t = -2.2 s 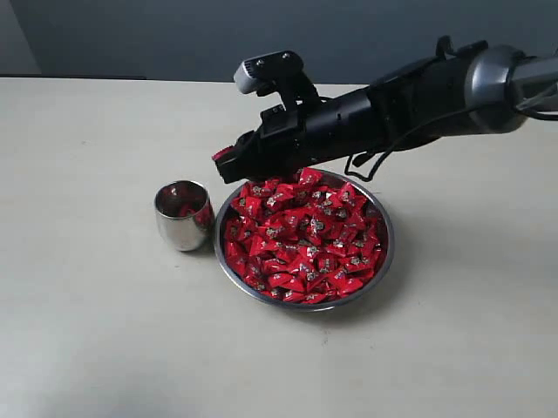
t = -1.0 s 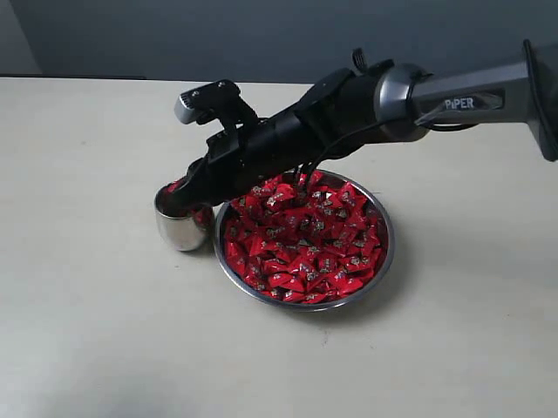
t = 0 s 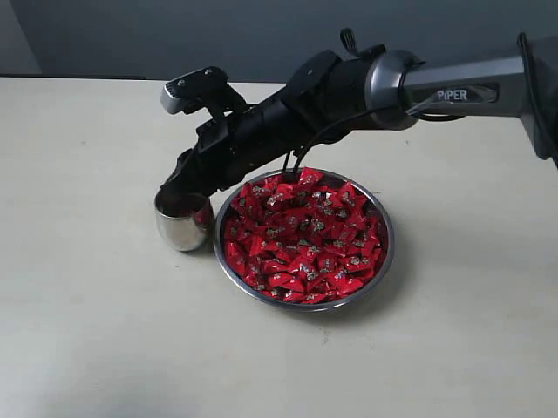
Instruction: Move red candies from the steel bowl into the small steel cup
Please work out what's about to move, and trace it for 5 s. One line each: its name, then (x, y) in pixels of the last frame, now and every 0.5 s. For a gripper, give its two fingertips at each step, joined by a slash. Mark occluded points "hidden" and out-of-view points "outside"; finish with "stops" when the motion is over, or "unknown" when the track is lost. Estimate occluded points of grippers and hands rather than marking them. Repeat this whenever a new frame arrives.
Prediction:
robot's right gripper: (166, 191)/(182, 181) (166, 196)/(188, 183) (261, 135)/(283, 128) (321, 186)/(344, 177) (328, 202)/(351, 196) (316, 219)/(340, 212) (314, 214)/(337, 207) (312, 231)/(335, 225) (286, 237)/(309, 230) (288, 244)/(310, 235) (295, 243)/(306, 238)

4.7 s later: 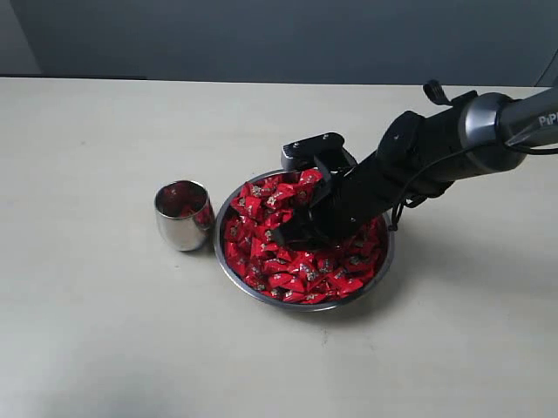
red wrapped candy: (283, 240) (285, 237) (289, 226) (296, 205) (301, 184) (300, 166) (260, 160) (192, 175) (180, 187) (182, 189) (180, 194)
robot's right gripper: (289, 245)/(311, 236) (296, 244)/(307, 239) (295, 217)/(305, 211) (297, 197)/(308, 191) (317, 169)/(328, 164) (332, 146)/(344, 142) (252, 141)/(263, 138) (183, 172)/(194, 169) (174, 179)/(185, 175) (177, 184)/(188, 181) (171, 182)/(182, 179)

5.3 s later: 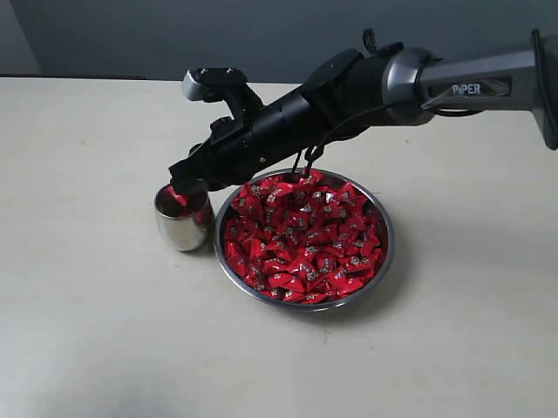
red wrapped candy: (178, 195) (187, 211) stops
robot's right gripper: (171, 188)/(182, 184) (166, 191)/(188, 183) (239, 131)/(239, 131) (337, 183)/(337, 183) (339, 203)/(339, 203) (313, 197)/(313, 197) (301, 198)/(325, 192) (306, 210)/(328, 205) (301, 201)/(322, 197) (298, 201)/(319, 197) (303, 210)/(325, 206)

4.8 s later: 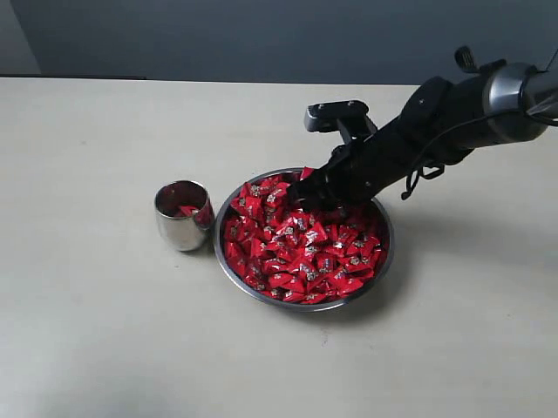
red wrapped candy: (299, 219) (299, 219) (298, 219) (297, 218) (297, 208) (301, 182) (305, 168) (279, 170) (234, 184) (189, 198) (178, 193)
robot's right gripper: (302, 207)/(324, 202) (304, 210)/(325, 205) (302, 218)/(323, 213) (306, 219)/(318, 216) (306, 203)/(318, 200) (314, 174)/(325, 169) (339, 183)/(352, 179) (255, 143)/(267, 141) (189, 163)/(202, 160) (171, 187)/(184, 185) (172, 182)/(184, 179)

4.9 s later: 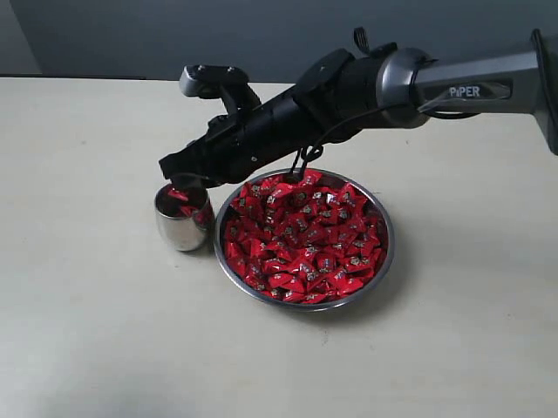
robot's right gripper: (172, 182)/(184, 179) (173, 180)/(185, 177) (162, 182)/(194, 175) (152, 160)/(183, 154) (201, 111)/(201, 111) (309, 118)/(309, 118) (361, 178)/(361, 178) (350, 210)/(350, 210) (287, 269)/(315, 255) (291, 278)/(317, 265) (283, 269)/(309, 257)

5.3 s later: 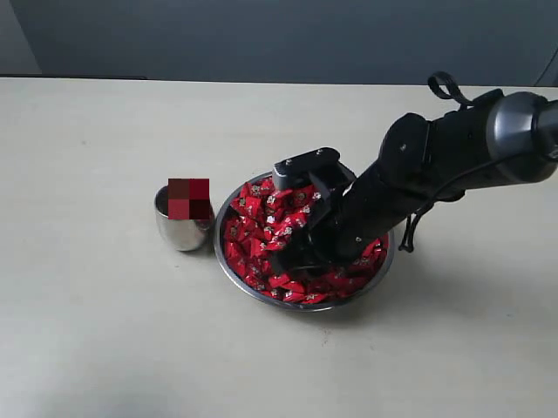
robot's right gripper: (285, 275)/(311, 262) (289, 283)/(310, 273) (295, 273)/(309, 265) (308, 214)/(322, 207) (316, 170)/(331, 164) (215, 177)/(228, 172) (172, 192)/(186, 187) (161, 198)/(175, 192) (157, 194)/(171, 188) (152, 193)/(174, 183) (148, 193)/(178, 181)

